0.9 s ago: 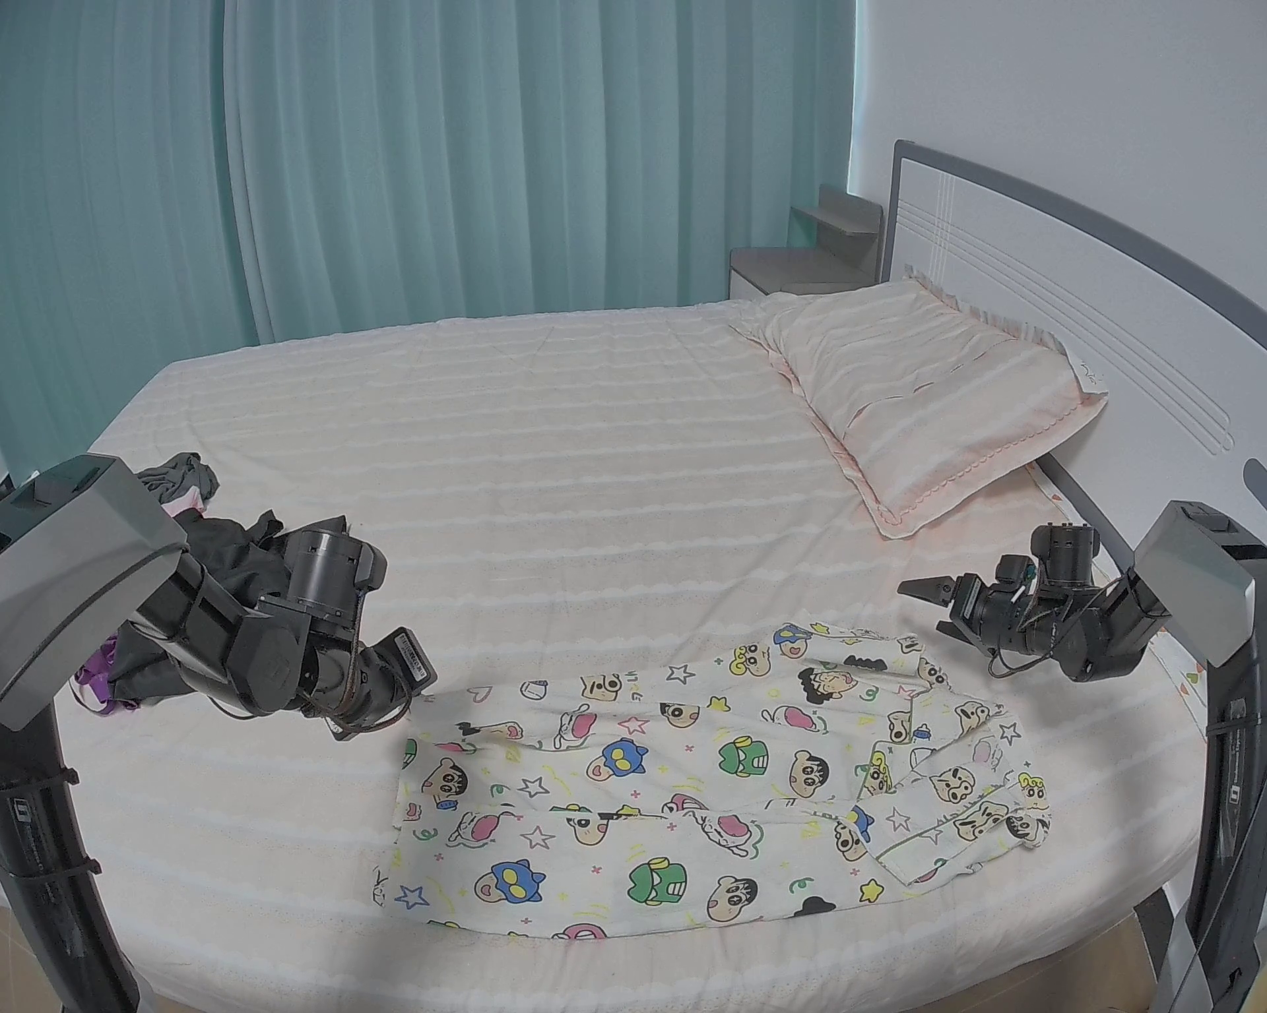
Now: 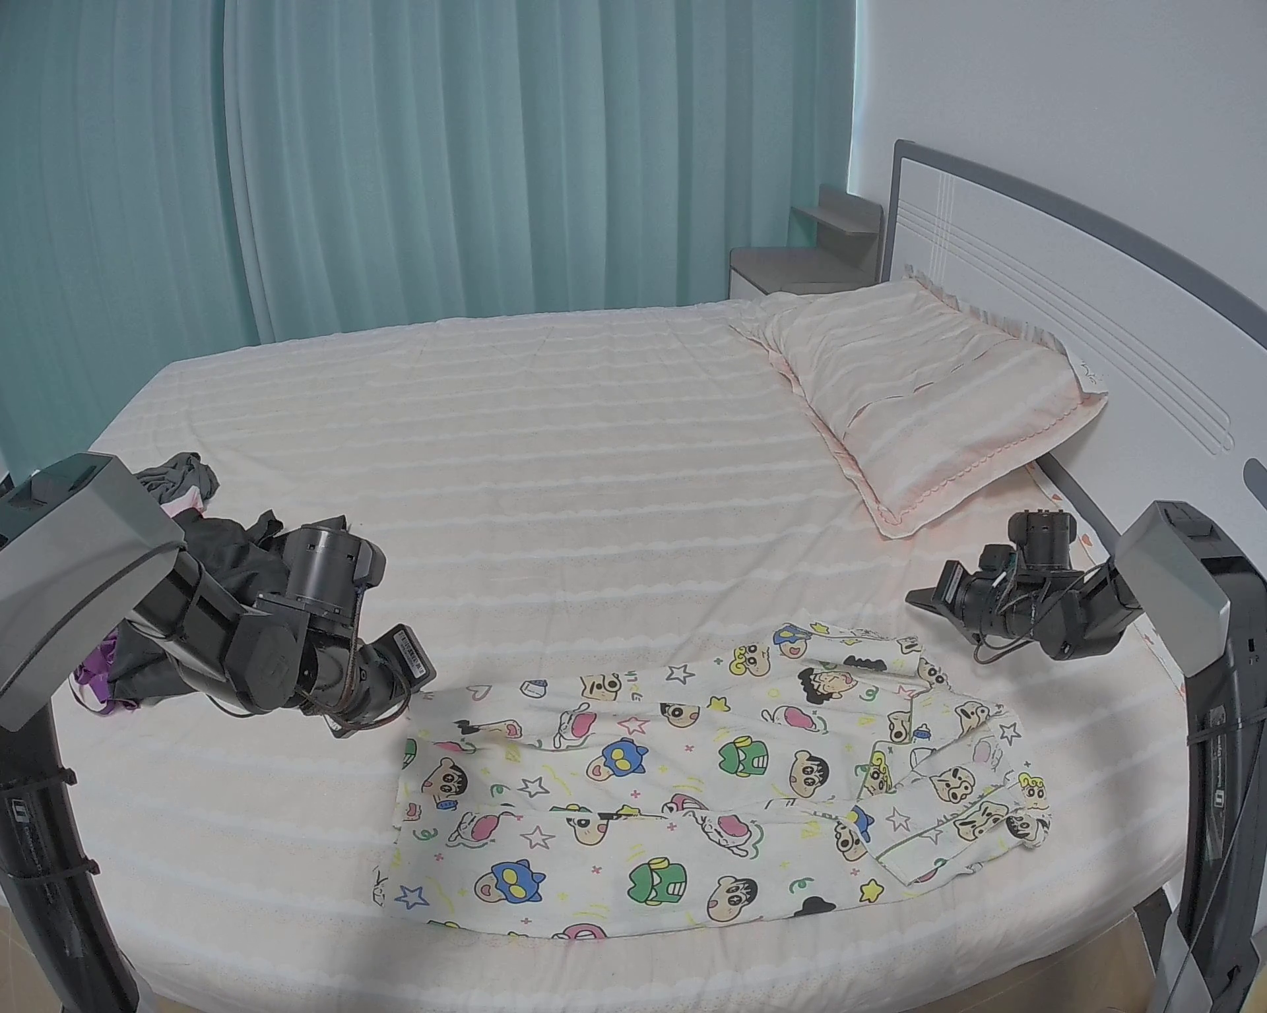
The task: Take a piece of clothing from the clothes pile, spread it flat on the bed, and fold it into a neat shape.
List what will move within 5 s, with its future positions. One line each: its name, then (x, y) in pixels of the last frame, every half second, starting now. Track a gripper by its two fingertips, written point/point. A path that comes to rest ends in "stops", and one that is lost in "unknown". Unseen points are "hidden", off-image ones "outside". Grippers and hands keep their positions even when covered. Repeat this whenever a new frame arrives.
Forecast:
white cartoon-print garment: (709, 787) (705, 785) (705, 785) (705, 785) (706, 784) (709, 778) (710, 768) (712, 764) (713, 788) (709, 813) (711, 821)
robot's left gripper: (411, 690)/(415, 688) (411, 669)/(415, 667) (411, 673)/(414, 671) (411, 672)/(414, 670) (408, 670)/(411, 668) (409, 662)/(413, 659) (412, 646)/(415, 644) (412, 628)/(416, 626) (420, 682)/(424, 680) (421, 734)/(425, 732) (425, 763)/(429, 761)
robot's right gripper: (909, 597)/(911, 599) (921, 573)/(927, 580) (879, 594)/(919, 634) (871, 619)/(894, 639) (890, 606)/(892, 608) (910, 586)/(911, 588) (939, 561)/(940, 563) (947, 544)/(948, 547) (956, 599)/(957, 601) (949, 662)/(950, 664) (956, 693)/(957, 695)

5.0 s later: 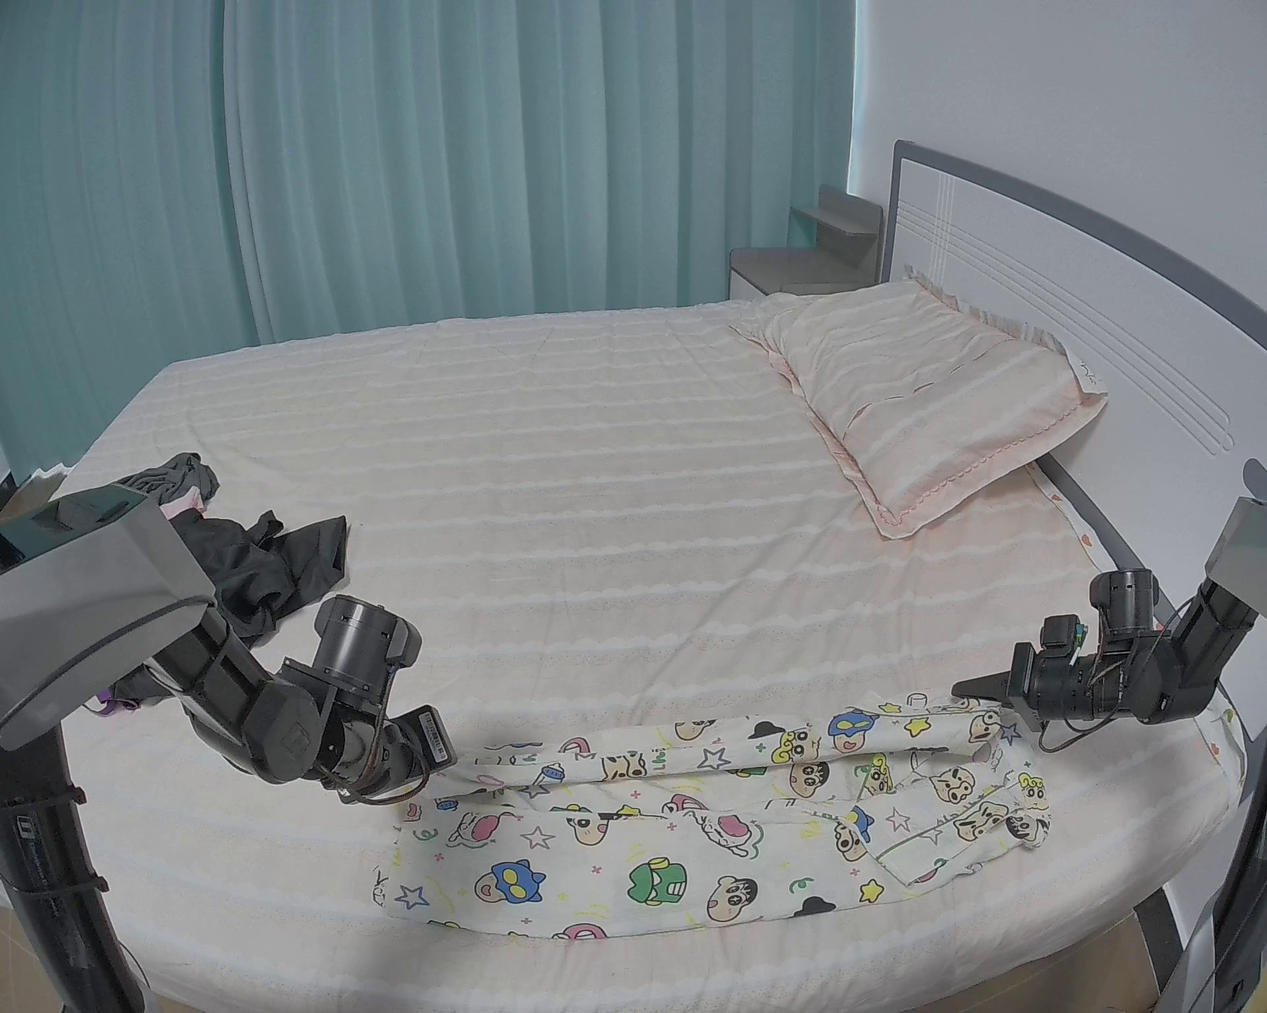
robot's left gripper: (424, 764)/(427, 763) (433, 786)/(437, 784) (431, 795)/(439, 792) (384, 801)/(468, 766) (348, 768)/(404, 692) (354, 794)/(390, 703) (363, 819)/(397, 733) (366, 829)/(401, 744) stops
robot's right gripper: (955, 690)/(957, 691) (961, 713)/(962, 714) (964, 741)/(965, 742) (963, 708)/(996, 735) (980, 674)/(1020, 724) (959, 700)/(1005, 746) (944, 738)/(993, 779) (960, 758)/(962, 760) (970, 747)/(972, 749) (964, 696)/(966, 697) (947, 670)/(949, 672)

